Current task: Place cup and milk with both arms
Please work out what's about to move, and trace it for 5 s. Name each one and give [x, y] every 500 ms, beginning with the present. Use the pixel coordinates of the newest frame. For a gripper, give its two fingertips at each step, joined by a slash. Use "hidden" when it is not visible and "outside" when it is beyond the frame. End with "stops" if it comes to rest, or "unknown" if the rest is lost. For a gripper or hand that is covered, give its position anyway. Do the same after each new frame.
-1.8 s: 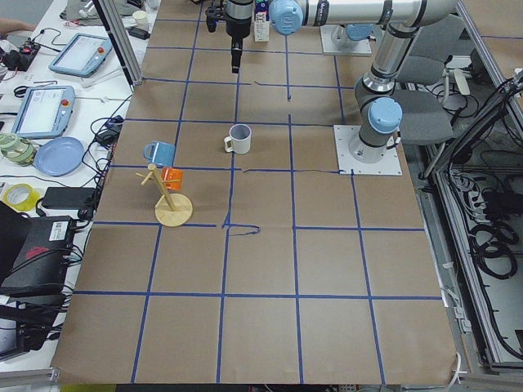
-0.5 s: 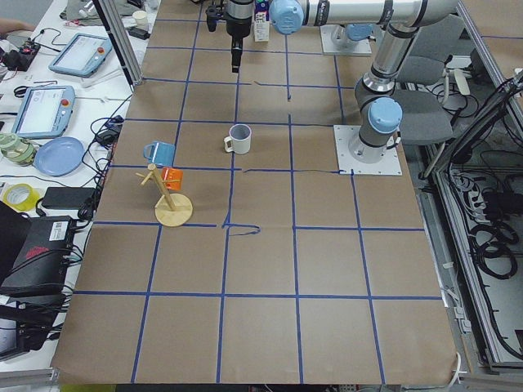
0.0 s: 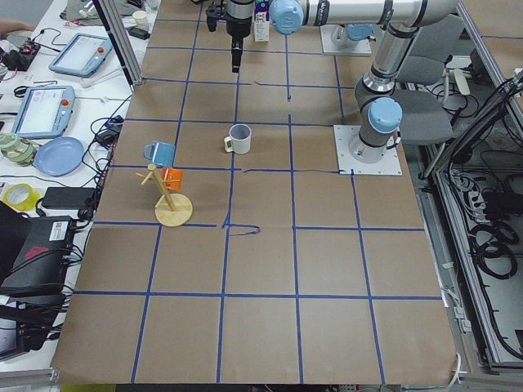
white mug: [239, 139] [239, 139] [239, 139] [239, 139] [239, 139] [239, 139] [239, 139] [239, 139] [239, 139] [239, 139] [236, 118]
left gripper: [235, 73]/[236, 67] [235, 73]/[236, 67] [235, 73]/[236, 67] [236, 75]/[237, 69] [235, 85]/[235, 79] [231, 105]/[232, 99] [234, 124]/[235, 117] [236, 143]/[237, 135] [237, 145]/[238, 138] [239, 145]/[239, 140] [237, 123]/[238, 119]

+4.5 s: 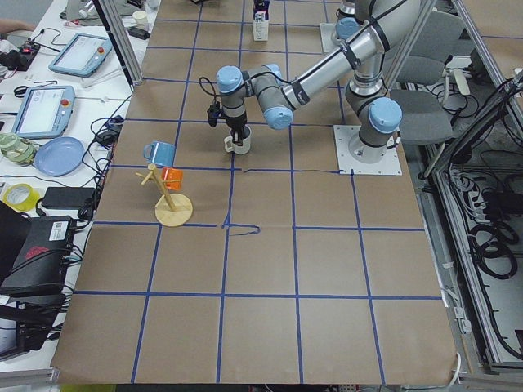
white mug: [239, 139] [236, 118] [234, 97] [232, 76] [237, 76] [241, 75] stops
blue and white milk carton: [261, 21] hidden hidden hidden hidden hidden hidden [246, 46] stops
left gripper: [239, 145]/[239, 140] [237, 123]/[238, 119] [235, 101]/[236, 97] [234, 79]/[235, 75] [238, 80]/[239, 75] [242, 81]/[243, 75] [238, 89]/[239, 83] [230, 100]/[231, 94] [228, 94]/[229, 87] [227, 87]/[228, 81] [228, 81]/[229, 75]
right gripper: [261, 9]/[261, 4] [258, 14]/[258, 9] [256, 18]/[256, 13] [254, 23]/[254, 18] [251, 26]/[251, 21] [249, 28]/[249, 23] [247, 31]/[247, 26] [246, 33]/[246, 28] [246, 32]/[246, 27] [247, 30]/[247, 24] [246, 24]/[246, 19]

